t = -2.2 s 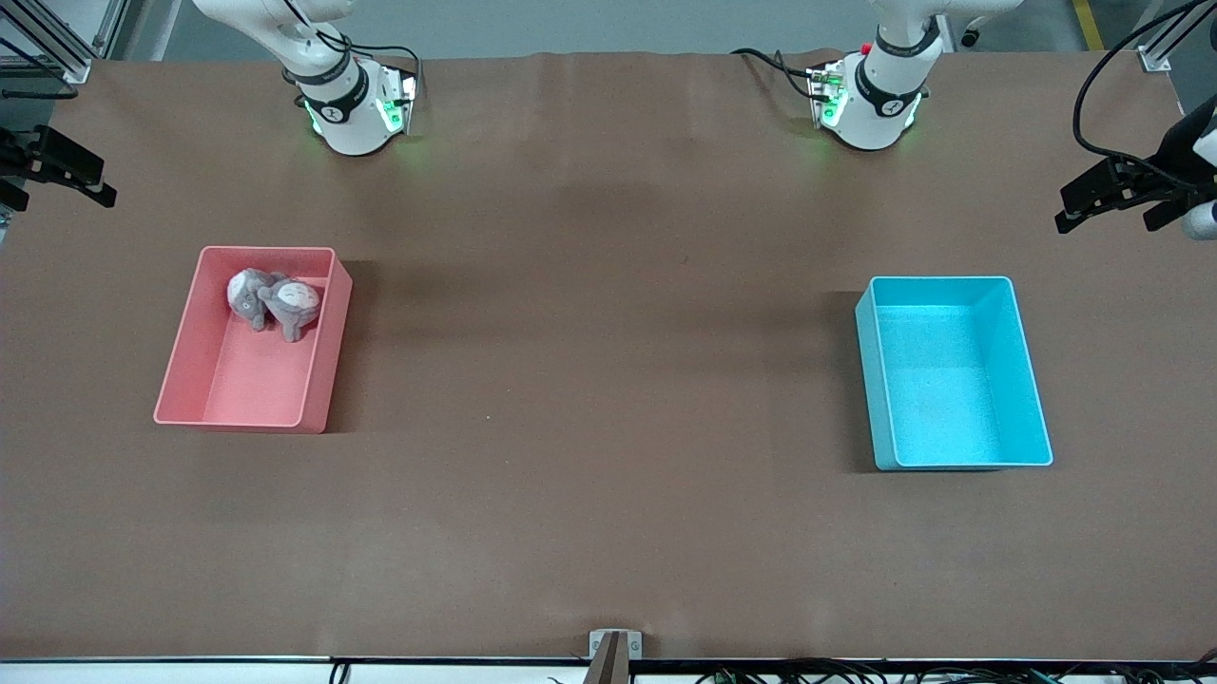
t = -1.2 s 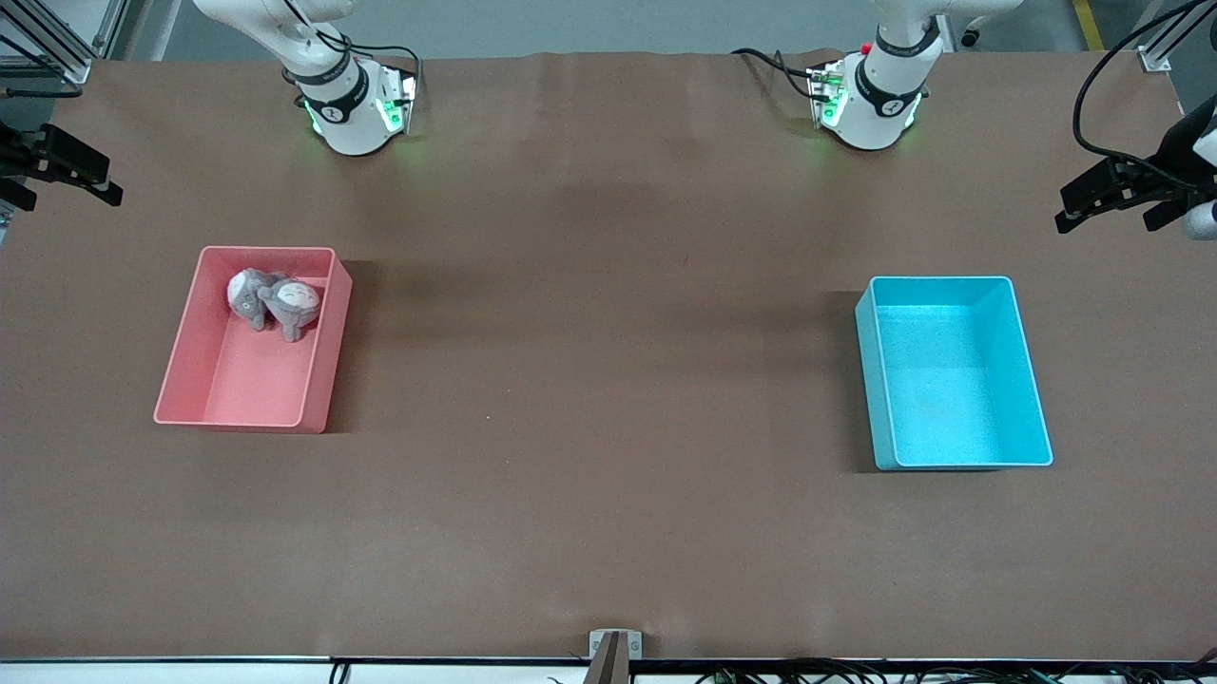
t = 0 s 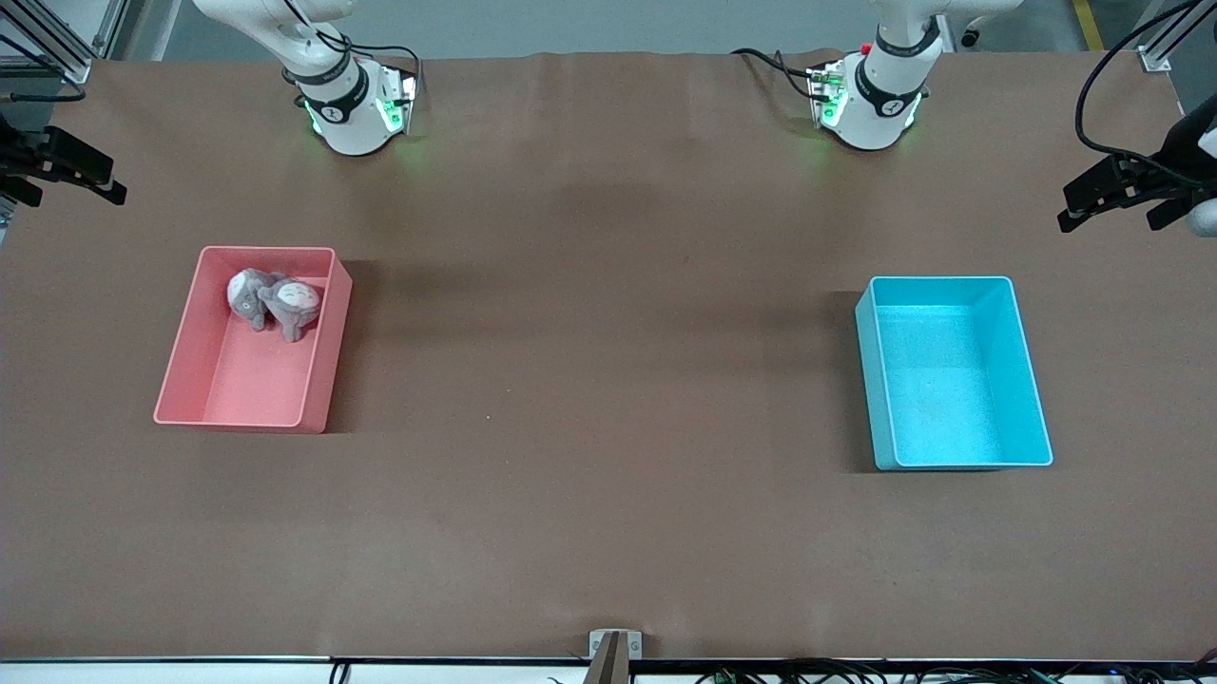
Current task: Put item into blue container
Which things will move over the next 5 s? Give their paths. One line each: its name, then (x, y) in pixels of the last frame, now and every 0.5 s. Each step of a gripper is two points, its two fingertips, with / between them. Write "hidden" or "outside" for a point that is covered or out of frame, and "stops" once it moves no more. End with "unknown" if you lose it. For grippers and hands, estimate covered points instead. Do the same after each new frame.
robot's right gripper: (44, 199)/(121, 198) (56, 211)/(132, 210) (111, 293)/(178, 294) (166, 322)/(223, 325) (218, 314)/(266, 319) (242, 301)/(288, 307) (254, 300)/(298, 306) (266, 296)/(309, 302) (270, 301)/(313, 307) stops

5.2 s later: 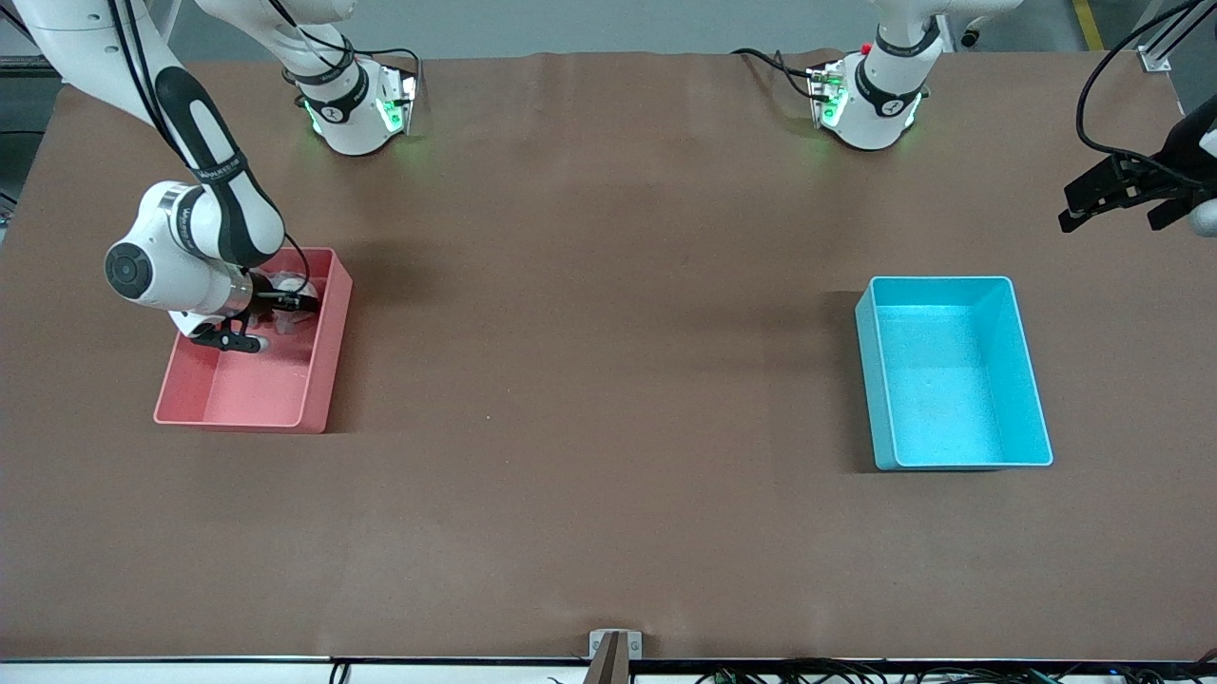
grey and white plush toy: (289, 302) (286, 299) (258, 301) (250, 305) (310, 310) (410, 317) (513, 332) (591, 345) (610, 349) stops
robot's left gripper: (1066, 226)/(1148, 223) (1066, 226)/(1148, 223) (1066, 226)/(1148, 223) (1066, 226)/(1148, 223) (1065, 226)/(1147, 223) (1067, 226)/(1149, 223) (1063, 228)/(1144, 225) (1042, 239)/(1119, 236) (1034, 242)/(1111, 240) (1025, 245)/(1100, 243) (982, 252)/(1053, 253)
robot's right gripper: (279, 301)/(313, 306) (290, 302)/(307, 304) (274, 304)/(286, 306) (237, 310)/(250, 312) (314, 314)/(327, 319) (408, 325)/(420, 332) (507, 337)/(517, 346) (596, 352)/(604, 361) (603, 345)/(621, 366) (569, 351)/(607, 383) (417, 354)/(467, 378)

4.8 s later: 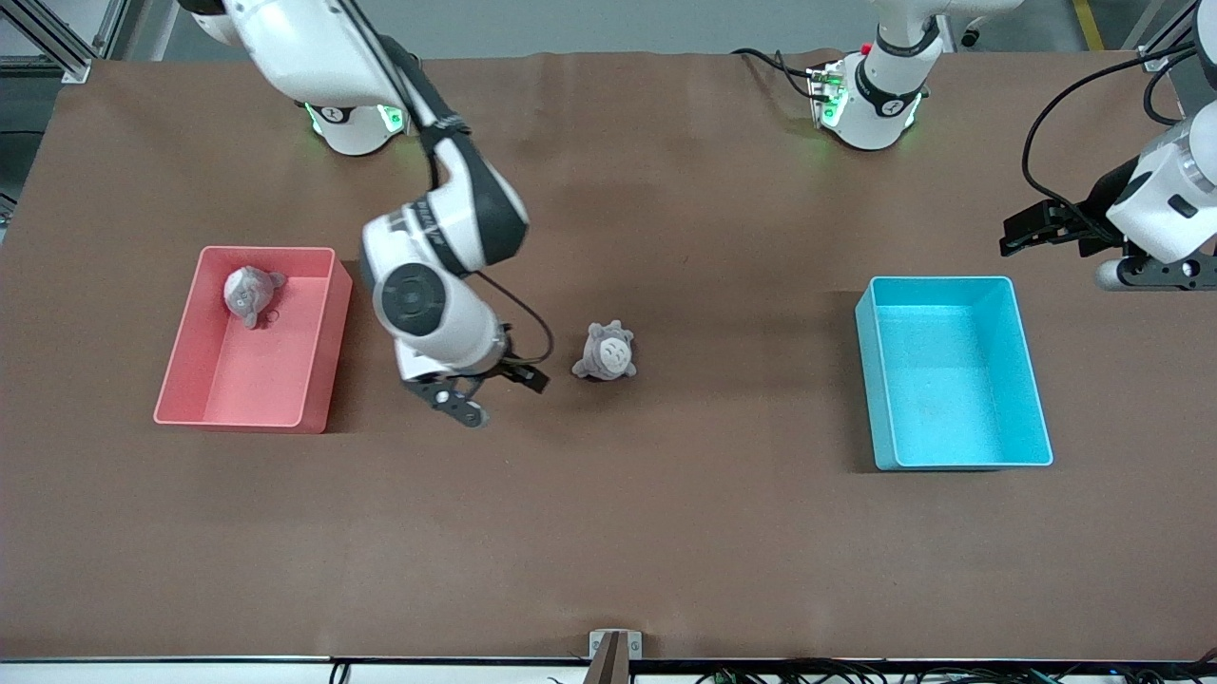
grey and white plush toy: (607, 353) (607, 353) (607, 353) (607, 353) (607, 353) (607, 353) (607, 353) (608, 356) (609, 361) (611, 367) (705, 370)
robot's left gripper: (1006, 249)/(1079, 249) (914, 260)/(984, 261) (781, 283)/(845, 278) (652, 289)/(708, 280) (587, 311)/(639, 309) (581, 348)/(630, 344) (577, 344)/(626, 340) (590, 354)/(637, 349) (597, 353)/(622, 351) (605, 362)/(617, 360) (695, 363)/(709, 359)
robot's right gripper: (493, 355)/(539, 382) (306, 340)/(361, 359) (215, 310)/(273, 330) (202, 302)/(258, 323) (215, 295)/(266, 316) (222, 287)/(271, 308) (234, 280)/(280, 303) (220, 278)/(267, 301) (227, 274)/(273, 297) (232, 276)/(270, 294) (239, 278)/(262, 289)

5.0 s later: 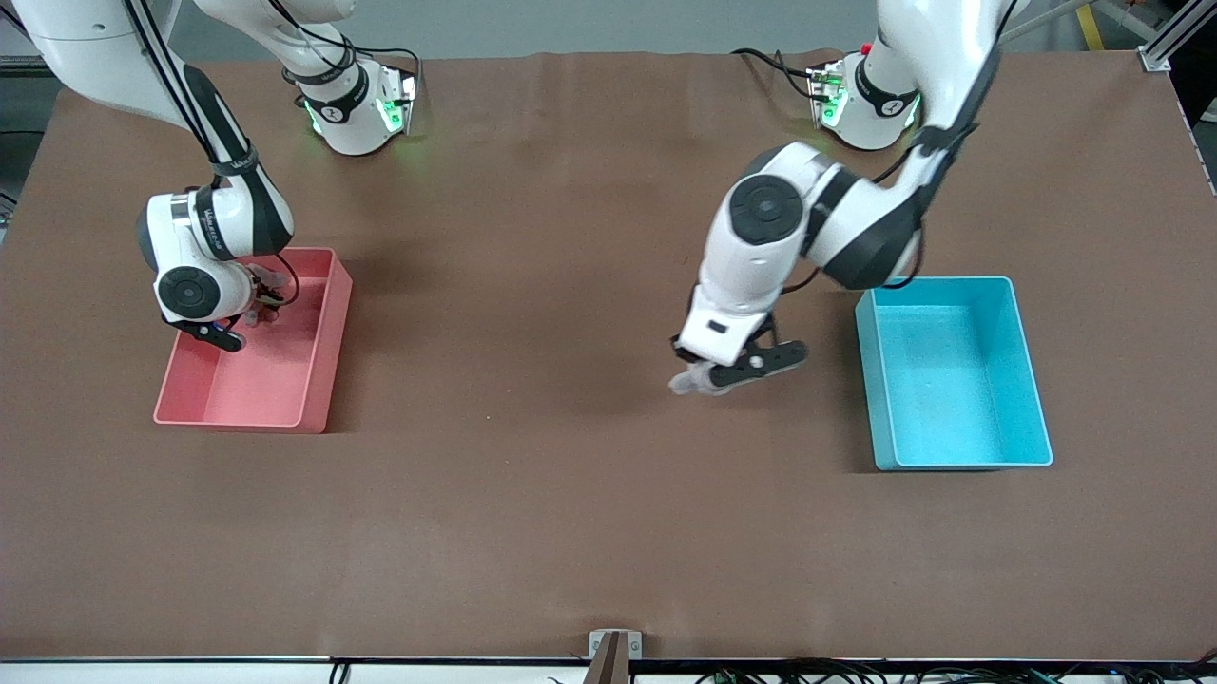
grey and white plush toy: (707, 371) (879, 358) (950, 359) (951, 365) (941, 368) (940, 371) (939, 374) hidden (939, 374) stops
grey and white plush toy: (253, 295) (246, 296) (274, 306) (375, 321) (483, 340) (545, 355) (602, 369) stops
robot's left gripper: (699, 362)/(712, 358) (884, 348)/(898, 346) (959, 350)/(973, 351) (954, 361)/(966, 362) (944, 362)/(956, 363) (936, 368)/(974, 370) (920, 363)/(976, 371) (851, 360)/(909, 364) (745, 350)/(802, 348) (624, 359)/(676, 358) (604, 370)/(654, 370)
robot's right gripper: (240, 278)/(261, 289) (238, 285)/(250, 291) (253, 289)/(266, 295) (349, 302)/(361, 309) (514, 335)/(525, 340) (580, 357)/(590, 363) (583, 349)/(614, 366) (564, 361)/(608, 387) (398, 373)/(455, 380) (211, 370)/(277, 373) (90, 357)/(157, 359)

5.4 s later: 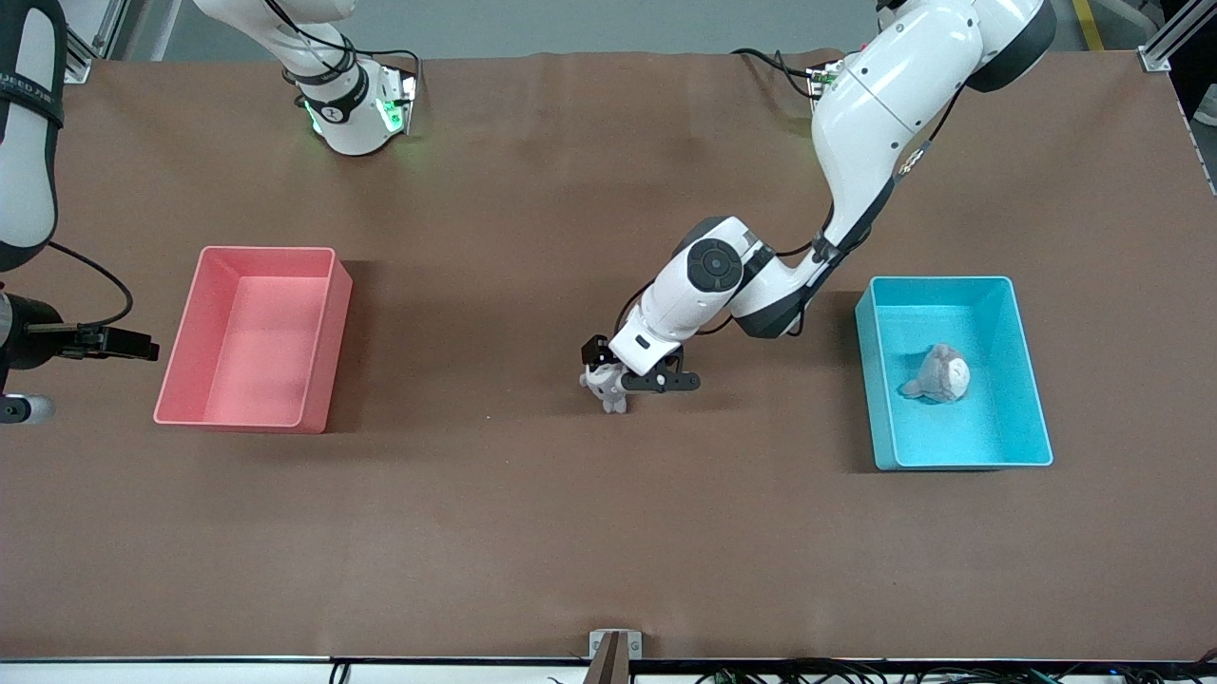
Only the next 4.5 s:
grey and white plush toy: (608, 376) (608, 376) (607, 378) (609, 379) (622, 386) (714, 386) (801, 385) (888, 384) (957, 387) (949, 397)
robot's left gripper: (592, 368)/(640, 368) (587, 373)/(633, 373) (589, 376)/(626, 377) (599, 378)/(614, 378) (616, 383)/(628, 383) (715, 378)/(729, 376) (882, 352)/(897, 352) (964, 353)/(980, 354) (955, 383)/(970, 384) (946, 397)/(973, 400)
robot's right gripper: (84, 351)/(152, 353) (77, 352)/(146, 354) (73, 324)/(143, 325) (61, 271)/(134, 270) (41, 241)/(117, 241) (32, 237)/(110, 237) (32, 239)/(110, 239) (30, 241)/(109, 240) (31, 239)/(110, 236) (32, 233)/(111, 230)

